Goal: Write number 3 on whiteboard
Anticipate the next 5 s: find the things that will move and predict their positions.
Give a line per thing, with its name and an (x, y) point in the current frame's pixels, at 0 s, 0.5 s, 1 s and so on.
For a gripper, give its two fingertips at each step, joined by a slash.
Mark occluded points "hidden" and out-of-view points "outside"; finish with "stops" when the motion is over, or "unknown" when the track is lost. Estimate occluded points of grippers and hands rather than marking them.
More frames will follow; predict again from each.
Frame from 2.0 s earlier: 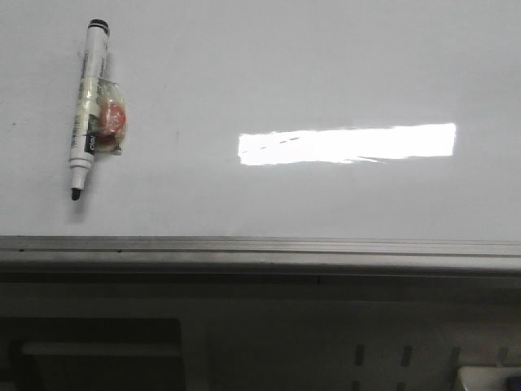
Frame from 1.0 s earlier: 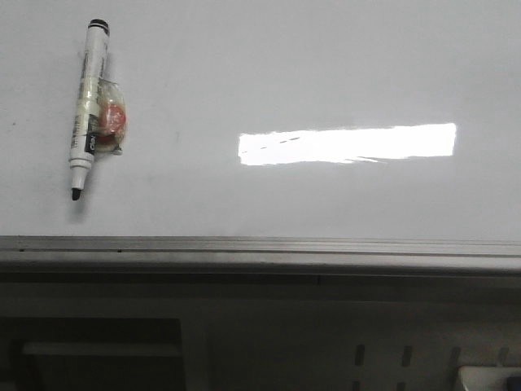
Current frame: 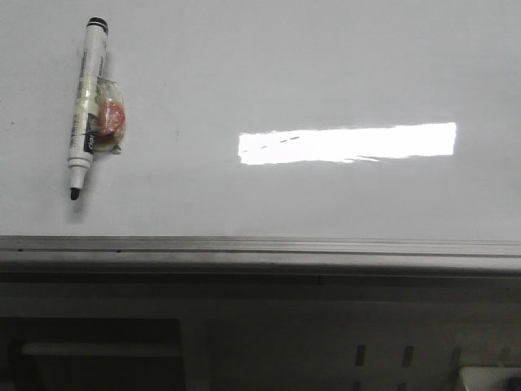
white marker with taped red magnet: (94, 110) (94, 110) (94, 110) (93, 76) (92, 34) (82, 0) (45, 0) (48, 0) (51, 1) (53, 3) (144, 2)
black gripper: outside outside (71, 81)/(20, 108) (80, 62)/(37, 82) (92, 39)/(58, 50) (89, 22)/(62, 24) (36, 24)/(12, 21) (34, 28)/(9, 24) (32, 34)/(8, 28) (28, 44)/(5, 32) outside

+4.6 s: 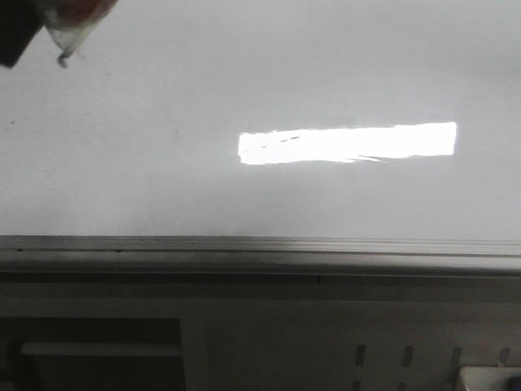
white marker with taped red magnet: (53, 4) (167, 2) (244, 4) (265, 15) (285, 26) (298, 25) (290, 45) (275, 74) (279, 74) (299, 72) (293, 99)
black gripper: (27, 46)/(4, 33) outside outside outside (265, 23)/(273, 12) (274, 19)/(281, 8) (264, 40)/(274, 27) (249, 70)/(260, 53) (253, 71)/(264, 54) (273, 67)/(284, 50) (266, 95)/(280, 77)

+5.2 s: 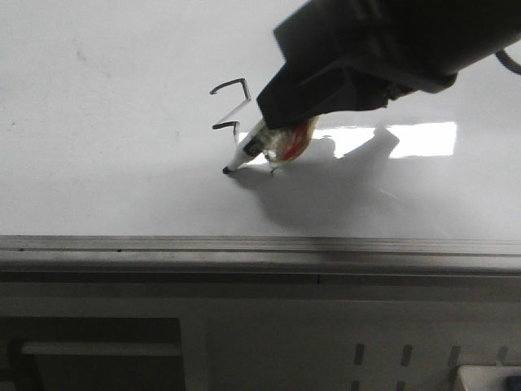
white marker with taped red magnet: (290, 116) hidden hidden hidden hidden hidden hidden hidden hidden (71, 37) (92, 70)
black gripper: (263, 114)/(278, 94) outside outside outside outside outside outside outside outside (99, 88)/(77, 98) (116, 123)/(94, 131)

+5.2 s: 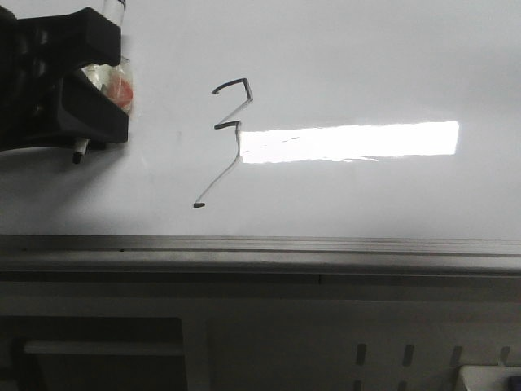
white marker with taped red magnet: (103, 76) (110, 80) (112, 92) (113, 98) stops
black gripper: (127, 129)/(106, 137) (134, 130)/(113, 138) (160, 122)/(104, 137) outside outside outside outside outside outside outside outside

